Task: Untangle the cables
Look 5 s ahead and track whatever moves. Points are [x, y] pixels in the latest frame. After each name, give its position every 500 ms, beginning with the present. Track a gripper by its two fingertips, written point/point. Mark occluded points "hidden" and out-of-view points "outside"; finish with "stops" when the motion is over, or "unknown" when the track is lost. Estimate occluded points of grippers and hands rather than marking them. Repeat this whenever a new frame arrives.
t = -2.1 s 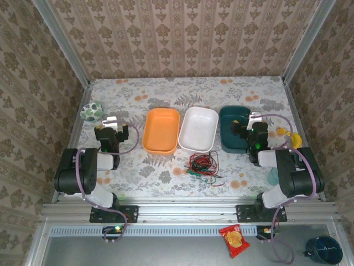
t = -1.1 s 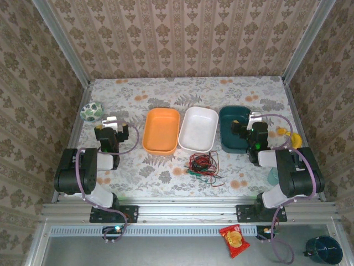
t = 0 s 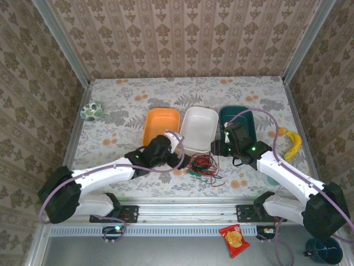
orange tray: [161, 131] [161, 131] [161, 131] [161, 131] [161, 131] [160, 130] [160, 130] [159, 130] [158, 129] [155, 128] [154, 127]
red cable: [207, 164] [210, 157] [215, 148] [229, 131] [238, 121] [243, 115] [243, 121] [244, 124] [245, 126] stops
red cable: [204, 165] [204, 165] [203, 165] [202, 163] [200, 160] [196, 158] [188, 156] [182, 154] [177, 153] [171, 153] [161, 150]
red cable: [202, 164] [202, 164] [202, 164] [201, 163] [199, 160] [195, 158] [187, 156] [181, 155] [176, 154] [170, 153] [159, 150]
red cable: [205, 169] [205, 169] [205, 169] [203, 170] [200, 169] [196, 167] [187, 167] [182, 166] [178, 166] [173, 165] [164, 159]
black cable: [203, 166] [203, 167] [203, 168] [203, 168] [201, 168] [196, 166] [189, 164] [184, 164] [180, 163] [174, 161] [164, 155]
green cable: [199, 175] [199, 175] [200, 177] [199, 177] [196, 175] [192, 173] [183, 171] [177, 170] [172, 169] [166, 169] [157, 165]
robot's left gripper: [172, 144]/[188, 155] [187, 154]/[199, 167] [189, 157]/[197, 166] [186, 157]/[196, 167] [182, 154]/[193, 163] [181, 154]/[187, 158] [177, 155]/[178, 156] [170, 154]/[171, 154] [168, 155]/[169, 155] [160, 156]/[161, 156] [152, 152]/[153, 152]
robot's right gripper: [214, 146]/[225, 146] [217, 160]/[217, 160] [224, 135]/[224, 135] [253, 98]/[253, 98] [270, 83]/[270, 83] [282, 75]/[282, 75] [298, 84]/[298, 84] [315, 88]/[315, 88] [326, 93]/[326, 93] [327, 95]/[327, 95] [313, 97]/[313, 97]

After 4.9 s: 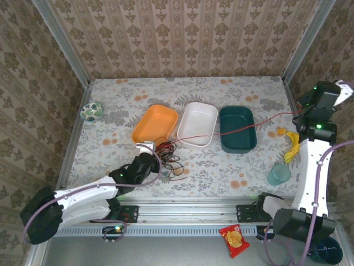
red cable: [239, 129] [264, 126] [274, 125] [260, 129] [246, 132] [238, 135] stops
red cable: [166, 151] [139, 146] [144, 146] [155, 143] [166, 140] [172, 139] [171, 139] [173, 138] [181, 137] [190, 135] [194, 134]
red cable: [165, 151] [138, 146] [143, 146] [154, 143] [164, 140] [171, 138] [170, 138] [171, 140] [177, 144] [183, 149] [186, 151]
red cable: [168, 161] [147, 151] [148, 152] [158, 150] [168, 148] [174, 146] [174, 147] [173, 148] [175, 153] [176, 158] [177, 160]
black cable: [169, 157] [143, 147] [150, 152] [160, 149] [170, 147] [176, 145] [175, 146] [175, 147] [178, 151] [181, 155] [183, 157]
green cable: [161, 167] [137, 158] [143, 161] [153, 158] [162, 154] [168, 152] [168, 152] [168, 153] [170, 153] [173, 154] [174, 155]
robot's left gripper: [156, 153]/[157, 153] [131, 151]/[132, 150] [137, 151]/[138, 151] [166, 139]/[167, 139] [164, 141]/[165, 141] [162, 141]/[163, 140] [161, 141]/[162, 141] [161, 141]/[162, 141] [151, 144]/[156, 143] [152, 148]/[160, 147] [179, 147]/[187, 151]
robot's right gripper: [319, 97]/[319, 97] [316, 107]/[316, 107] [309, 103]/[309, 103] [272, 103]/[272, 103] [247, 122]/[247, 122] [241, 123]/[252, 128] [184, 157]/[192, 153] [168, 153]/[174, 149] [185, 142]/[185, 142] [203, 125]/[203, 125] [203, 122]/[203, 122]

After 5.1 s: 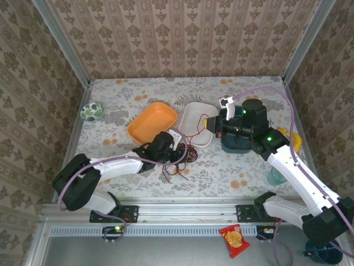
red cable: [195, 134] [211, 126] [234, 119] [248, 105] [247, 110] [238, 129] [235, 131] [230, 130] [233, 129] [238, 129] [238, 129]
robot's left gripper: [180, 149]/[186, 153] [181, 154]/[181, 154] [176, 157]/[176, 157] [172, 156]/[172, 156] [171, 156]/[171, 156] [173, 156]/[173, 156] [174, 156]/[174, 156] [175, 156]/[175, 156] stops
robot's right gripper: [204, 121]/[204, 121] [230, 106]/[230, 106] [268, 99]/[268, 99] [272, 84]/[272, 84] [256, 98]/[256, 98] [241, 128]/[241, 128] [229, 134]/[229, 134] [228, 124]/[228, 124] [237, 126]/[237, 126] [242, 132]/[242, 132] [243, 133]/[247, 137]

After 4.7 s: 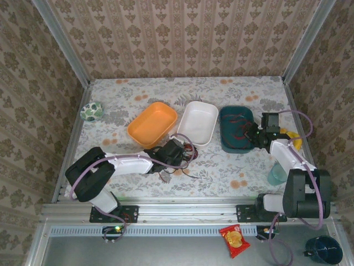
red cable: [188, 152] [188, 152] [188, 151] [188, 151] [190, 150] [200, 143] [222, 128] [246, 114] [269, 101] [268, 98] [244, 112]
robot's right gripper: [247, 133]/[247, 133] [243, 131]/[252, 136] [205, 146]/[213, 145] [195, 156]/[200, 154] [196, 154]/[196, 154] [212, 140]/[212, 140] [243, 117]/[243, 117] [277, 107]/[277, 107] [308, 98]/[308, 98] [292, 85]/[292, 85] [272, 98]/[272, 98]

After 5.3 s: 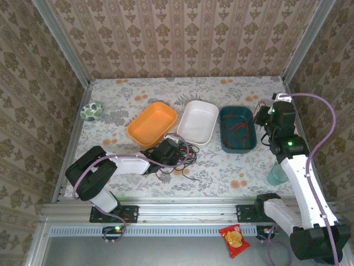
red cable: [243, 121] [235, 129] stops
red cable: [173, 160] [173, 160] [173, 161] [173, 161] [173, 161] [174, 160] [174, 159] [175, 158] [176, 156] [178, 153] [179, 148]
robot's left gripper: [174, 154]/[174, 154] [175, 154]/[175, 154] [175, 155]/[175, 155] [175, 152]/[175, 152] [170, 152]/[173, 153] [157, 164]/[162, 166] [154, 170]/[158, 172] [157, 167]/[160, 168] [165, 163]/[165, 163] [166, 142]/[166, 142] [170, 142]/[170, 142]
robot's right gripper: [264, 108]/[264, 108] [241, 135]/[241, 135] [235, 140]/[238, 141] [242, 124]/[253, 129] [189, 155]/[198, 151] [187, 159]/[195, 156] [188, 158]/[196, 154] [188, 158]/[196, 154] [189, 158]/[197, 155] [192, 157]/[200, 155] [183, 141]/[189, 137]

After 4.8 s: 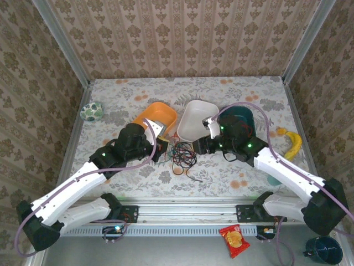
red cable: [179, 151] [181, 143] [182, 135] [187, 126] [194, 115] [220, 106] [257, 93] [264, 94] [266, 98] [264, 100] [256, 100]
black cable: [184, 157] [186, 156] [188, 155] [192, 152] [192, 151] [186, 160] [183, 163] stops
green cable: [171, 154] [175, 152] [178, 151] [183, 151] [185, 151] [181, 156] [179, 157] stops
robot's left gripper: [168, 142]/[168, 142] [171, 141]/[171, 141] [166, 143]/[176, 150] [172, 147]/[182, 153] [180, 154]/[180, 154] [171, 160]/[172, 160] [169, 159]/[169, 159] stops
robot's right gripper: [192, 145]/[200, 141] [176, 142]/[181, 139] [180, 131]/[180, 131] [188, 114]/[188, 114] [197, 101]/[197, 101] [250, 77]/[250, 77] [268, 68]/[268, 68] [271, 72]/[271, 72] [268, 87]/[268, 87] [300, 59]/[300, 59] [266, 70]/[266, 70]

